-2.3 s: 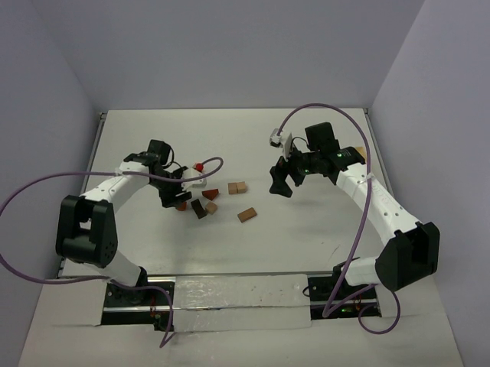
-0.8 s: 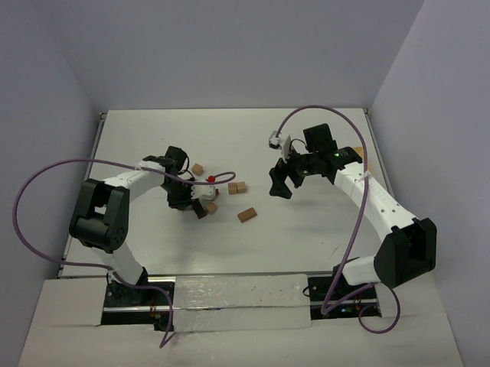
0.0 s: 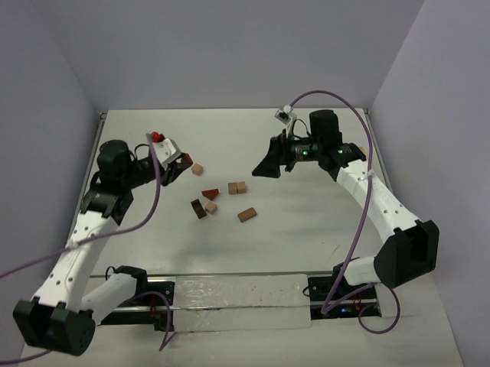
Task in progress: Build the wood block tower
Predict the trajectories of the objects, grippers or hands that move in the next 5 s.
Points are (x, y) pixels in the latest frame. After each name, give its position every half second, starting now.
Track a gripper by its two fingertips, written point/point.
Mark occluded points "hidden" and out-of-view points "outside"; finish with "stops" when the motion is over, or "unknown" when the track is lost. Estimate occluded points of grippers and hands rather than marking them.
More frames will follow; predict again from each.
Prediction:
reddish-brown wooden cylinder: (187, 160) (194, 167) (201, 170) (200, 168) (200, 167) (200, 166) hidden hidden (243, 173) (240, 180) (238, 184)
robot's left gripper: (186, 155)/(191, 163) (193, 161)/(198, 170) (200, 164)/(204, 174) (200, 163)/(204, 173) (200, 162)/(205, 172) (200, 161)/(204, 171) (183, 155)/(202, 180) (142, 155)/(170, 159) (142, 170)/(170, 171) stops
robot's right gripper: (252, 171)/(262, 163) (231, 157)/(229, 164) (209, 165)/(207, 174) (201, 169)/(199, 177) (199, 169)/(197, 176) (199, 169)/(197, 174) (204, 160)/(207, 163) (229, 159)/(239, 159) (239, 175)/(249, 174) (235, 182)/(245, 181) (233, 187)/(243, 185)

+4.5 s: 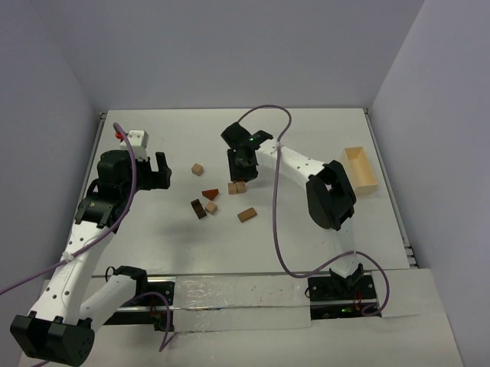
robot's right gripper: (235, 182)/(245, 181) (233, 187)/(243, 185) (233, 186)/(243, 184) (233, 186)/(242, 185) (233, 187)/(243, 186) (233, 188)/(243, 186) (230, 187)/(245, 185) (224, 188)/(242, 184) (239, 172)/(241, 172) (244, 190)/(244, 190) (241, 200)/(241, 200)

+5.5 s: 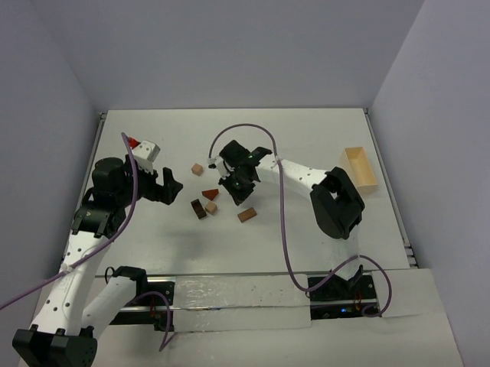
robot's right gripper: (237, 203)/(237, 203) (239, 191)/(239, 191) (237, 192)/(237, 190) (236, 198)/(237, 194) (237, 197)/(238, 192) (235, 196)/(237, 191) (236, 199)/(237, 194) (236, 199)/(237, 194) (234, 201)/(235, 196) (225, 180)/(228, 172) (247, 175)/(255, 159)

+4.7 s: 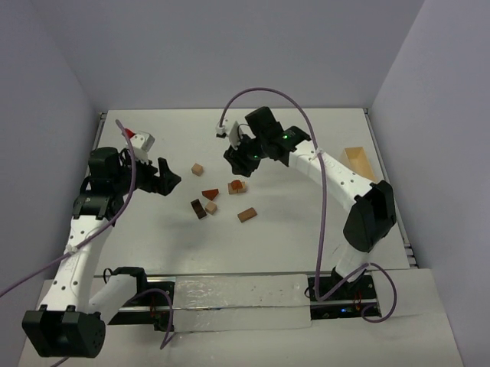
dark brown rectangular block: (198, 209) (198, 209) (198, 209) (198, 209) (198, 209) (199, 208) (198, 204) (194, 182) (184, 154) (179, 143) (181, 143)
robot's left gripper: (158, 169)/(180, 177) (171, 167)/(190, 177) (187, 176)/(200, 188) (189, 188)/(202, 204) (194, 197)/(205, 214) (192, 200)/(202, 214) (194, 200)/(202, 210) (189, 175)/(190, 182) (186, 157)/(178, 149) (180, 148)/(171, 140) (183, 148)/(174, 141)
robot's right gripper: (233, 173)/(239, 160) (247, 173)/(255, 157) (253, 177)/(261, 162) (254, 178)/(263, 163) (253, 180)/(264, 162) (254, 180)/(265, 161) (253, 173)/(266, 154) (239, 140)/(253, 118) (209, 143)/(218, 119) (195, 149)/(202, 123) (185, 156)/(188, 128)

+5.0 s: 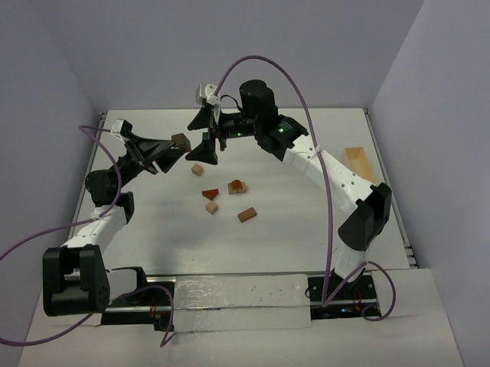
dark brown rectangular block: (181, 143) (183, 143) (205, 144) (240, 157) (267, 175) (264, 180) (267, 182) (271, 181) stops
robot's left gripper: (183, 148)/(173, 140) (184, 149)/(175, 141) (187, 152)/(177, 143) (163, 119)/(174, 132) (157, 149)/(174, 158) stops
robot's right gripper: (185, 156)/(187, 128) (184, 156)/(184, 133) (184, 150)/(184, 140) (258, 167)/(259, 158) (280, 186)/(280, 178) (275, 187)/(276, 178) (272, 190)/(273, 176) (277, 185)/(278, 175) (276, 182)/(277, 175) (275, 187)/(276, 180) (274, 189)/(275, 178)

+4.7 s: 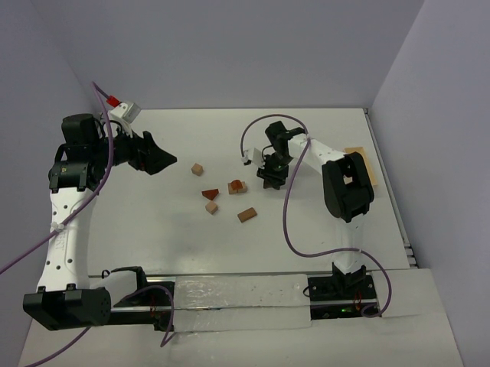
dark brown rectangular block: (272, 183) (272, 183) (272, 183) (272, 183) (271, 181) (262, 165) (240, 176) (239, 178) (238, 180) stops
robot's right gripper: (274, 187)/(275, 180) (274, 189)/(275, 178) (274, 189)/(275, 178) (276, 189)/(278, 176) (277, 186)/(278, 179) (267, 168)/(268, 160) (248, 178)/(246, 170) (246, 179)/(244, 172) (243, 184)/(241, 177) stops

